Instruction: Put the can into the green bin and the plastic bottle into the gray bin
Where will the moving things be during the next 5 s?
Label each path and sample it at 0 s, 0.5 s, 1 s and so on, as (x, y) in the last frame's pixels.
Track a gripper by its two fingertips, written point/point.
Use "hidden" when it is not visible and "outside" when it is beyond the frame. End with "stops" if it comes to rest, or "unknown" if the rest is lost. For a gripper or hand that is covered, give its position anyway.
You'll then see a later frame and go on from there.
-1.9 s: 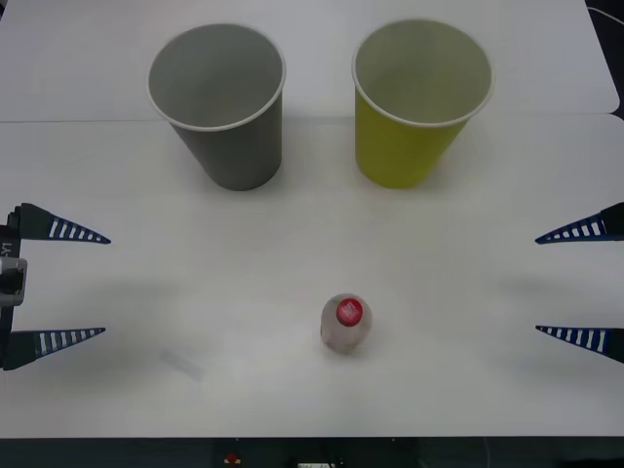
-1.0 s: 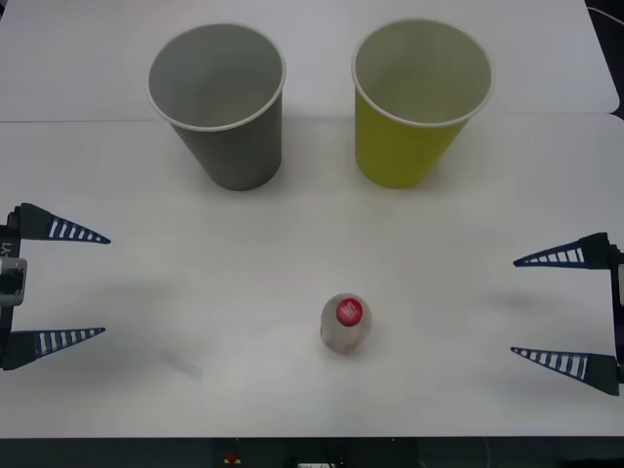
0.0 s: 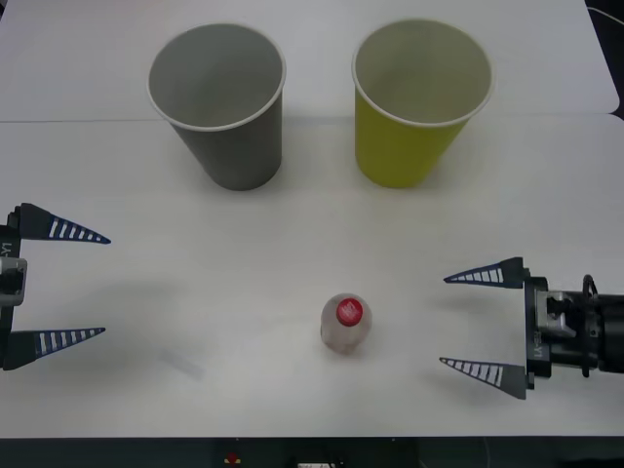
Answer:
plastic bottle with red cap: (346, 323) (346, 323) (346, 323) (351, 316) (355, 310) (364, 298) (384, 275) (397, 254) (390, 202) (380, 134) (341, 64)
robot's right gripper: (445, 357)/(448, 283) (408, 356)/(412, 285) (357, 351)/(366, 283) (330, 347)/(340, 283) (333, 320)/(335, 306) (348, 309)/(350, 296) (368, 284)/(371, 272) (381, 265)/(385, 254) (372, 221)/(378, 211) (362, 151)/(369, 141) (329, 68)/(337, 60)

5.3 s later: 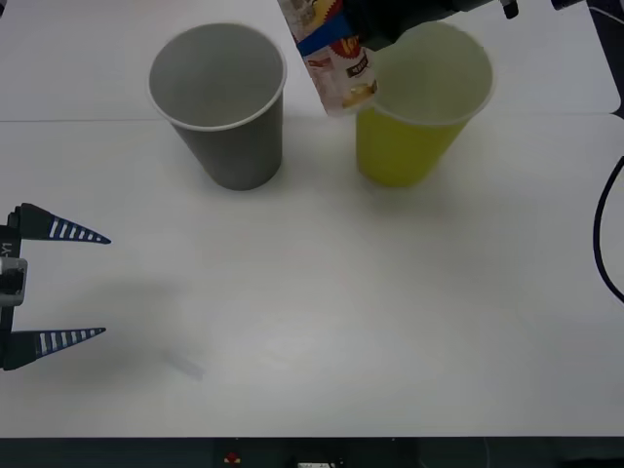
plastic bottle with red cap: (321, 27) (264, 26) (210, 36) (203, 48) (230, 89) (244, 117) (240, 126) (234, 134) (231, 137) stops
robot's right gripper: (303, 33)/(312, 25) (237, 25)/(247, 18) (191, 31)/(201, 23) (177, 42)/(203, 21) (186, 29)/outside (274, 26)/outside (372, 73)/(396, 19) (450, 142)/(460, 72) (519, 200)/(519, 121) (556, 239)/(554, 160) (566, 277)/(559, 197)

